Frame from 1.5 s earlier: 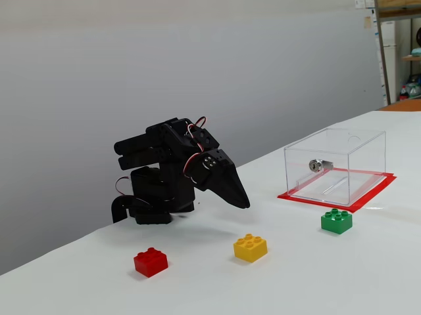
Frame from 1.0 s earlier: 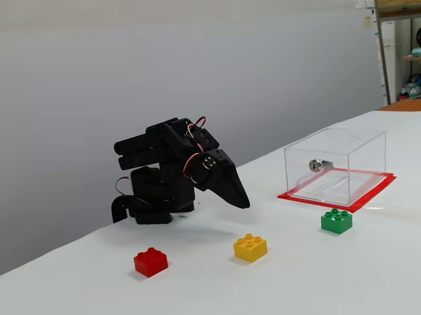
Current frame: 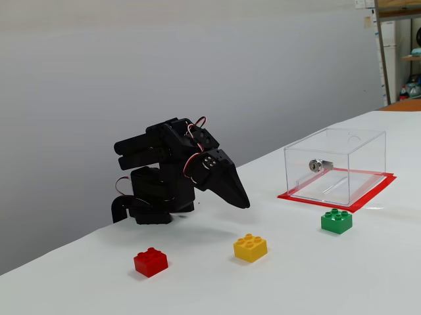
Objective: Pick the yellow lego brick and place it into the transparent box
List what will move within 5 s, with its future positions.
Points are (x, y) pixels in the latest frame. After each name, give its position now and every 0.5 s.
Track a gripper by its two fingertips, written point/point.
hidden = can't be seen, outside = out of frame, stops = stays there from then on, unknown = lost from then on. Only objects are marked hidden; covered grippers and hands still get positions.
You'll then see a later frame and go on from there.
gripper: (242, 217)/(242, 217) (242, 217)/(242, 217) (242, 217)/(242, 217) (242, 217)/(242, 217) (253, 197)/(253, 197) (244, 157)/(244, 157) (223, 176)/(199, 182) (225, 203)/(195, 211) (240, 211)/(215, 219) (256, 212)/(238, 221) (249, 218)/(223, 232)

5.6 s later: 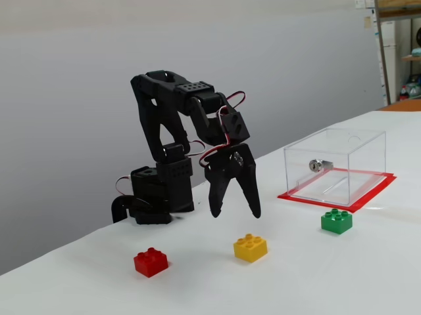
gripper: (254, 217)/(227, 232) (253, 225)/(225, 242) (255, 231)/(227, 250) (258, 240)/(231, 260) (257, 246)/(230, 268) (255, 250)/(231, 269) (257, 251)/(244, 262) (258, 243)/(249, 249) (285, 180)/(279, 184) (257, 203)/(235, 214) (251, 218)/(226, 232)

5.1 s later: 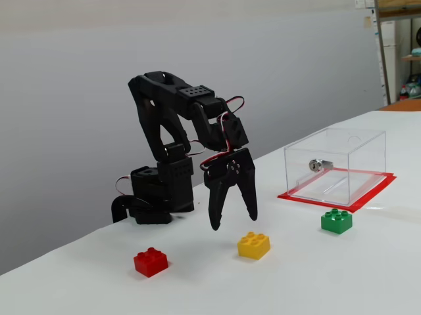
yellow lego brick: (254, 245) (254, 245) (254, 245) (255, 245) (256, 245) (279, 188) (302, 124) (321, 111) (333, 117) (336, 155) (337, 182)
gripper: (251, 221)/(226, 236) (259, 229)/(234, 246) (258, 243)/(234, 262) (259, 249)/(243, 262) (260, 249)/(251, 256) (287, 192)/(283, 197) (305, 123)/(308, 123) (320, 112)/(326, 112) (335, 122)/(342, 123) (334, 121)/(349, 122) (335, 120)/(353, 120)

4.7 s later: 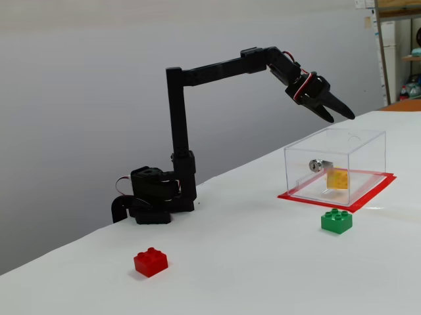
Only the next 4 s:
yellow lego brick: (337, 179) (336, 184) (335, 188) stops
gripper: (334, 121)/(351, 121) (336, 109)/(351, 109) (300, 113)/(300, 113) (257, 163)/(257, 163) (250, 198)/(250, 198) (244, 217)/(244, 217) stops

